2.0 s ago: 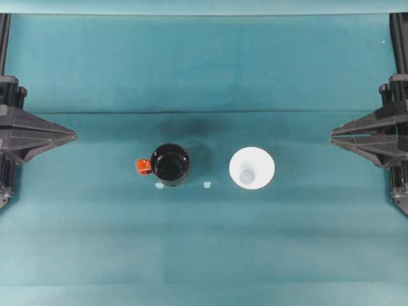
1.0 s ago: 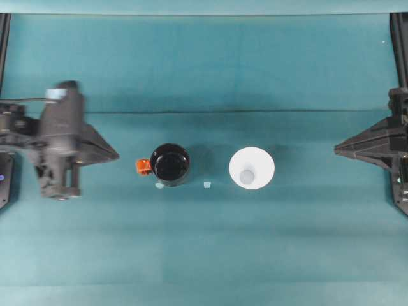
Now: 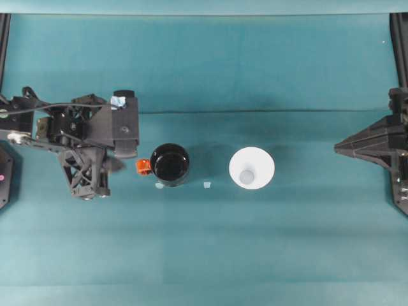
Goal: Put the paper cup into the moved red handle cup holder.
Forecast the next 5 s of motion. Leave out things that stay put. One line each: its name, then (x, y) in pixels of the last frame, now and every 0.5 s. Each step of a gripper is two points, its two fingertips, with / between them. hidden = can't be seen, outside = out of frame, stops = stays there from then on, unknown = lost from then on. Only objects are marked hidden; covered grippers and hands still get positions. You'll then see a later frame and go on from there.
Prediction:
black cup holder with red handle: (168, 165) (168, 165) (168, 165) (168, 165) (168, 165) (168, 165) (169, 165) (169, 165) (175, 147) (189, 144) (205, 162)
robot's left gripper: (129, 153)/(129, 168) (134, 143)/(129, 186) (150, 146)/(145, 187) (153, 147)/(150, 186) (151, 148)/(148, 187) (153, 148)/(150, 186) (152, 161)/(151, 172) (152, 161)/(151, 172) (154, 143)/(153, 155) (170, 136)/(169, 148) (186, 157)/(185, 168)

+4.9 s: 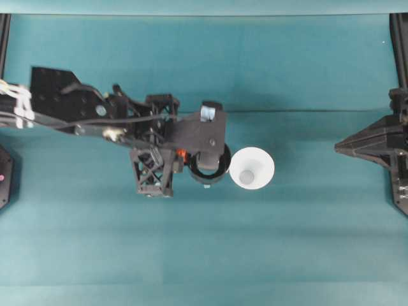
black cup holder with red handle: (207, 161) (197, 167) (200, 170) (202, 172) stops
robot's left gripper: (186, 154)/(185, 165) (176, 163)/(175, 174) (184, 165)/(183, 175) (184, 168)/(183, 178) (184, 170)/(182, 180) (186, 169)/(184, 179) (190, 155)/(184, 190) (184, 143)/(177, 181) (145, 132)/(136, 174) (129, 133)/(120, 174) (124, 131)/(115, 172)
robot's right gripper: (340, 146)/(340, 146) (340, 146)/(340, 146) (340, 146)/(340, 146) (340, 146)/(340, 146) (340, 146)/(340, 146) (340, 146)/(340, 146) (340, 146)/(340, 146) (344, 145)/(344, 145) (342, 146)/(342, 146) (306, 145)/(306, 144) (274, 148)/(284, 122)

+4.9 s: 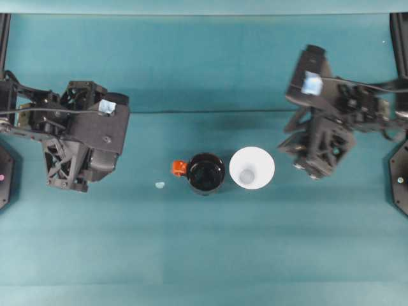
white paper cup: (252, 168) (252, 168) (252, 168) (252, 168) (252, 168) (254, 168) (257, 167) (236, 158) (215, 149) (206, 154) (206, 165)
robot's left gripper: (124, 131)/(116, 173) (123, 130)/(115, 172) (125, 130)/(117, 171) (125, 131)/(119, 172) (129, 130)/(122, 171) stops
robot's right gripper: (279, 146)/(285, 131) (267, 154)/(285, 113) (254, 164)/(274, 126) (249, 171)/(270, 135) (250, 169)/(269, 138) (258, 155)/(259, 155) (264, 156)/(264, 156) (257, 127)/(257, 127) (228, 126)/(228, 126) (214, 140)/(214, 140) (212, 149)/(212, 149)

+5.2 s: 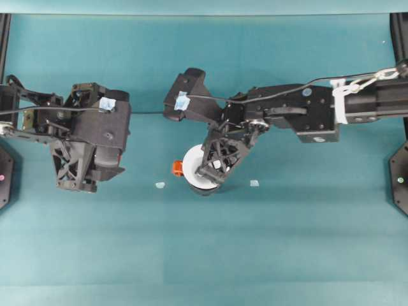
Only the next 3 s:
robot's right gripper: (211, 151)/(211, 151) (212, 153)/(212, 153) (211, 158)/(212, 158) (202, 164)/(209, 149) (200, 173)/(216, 139) (209, 164)/(224, 127) (225, 165)/(238, 124)

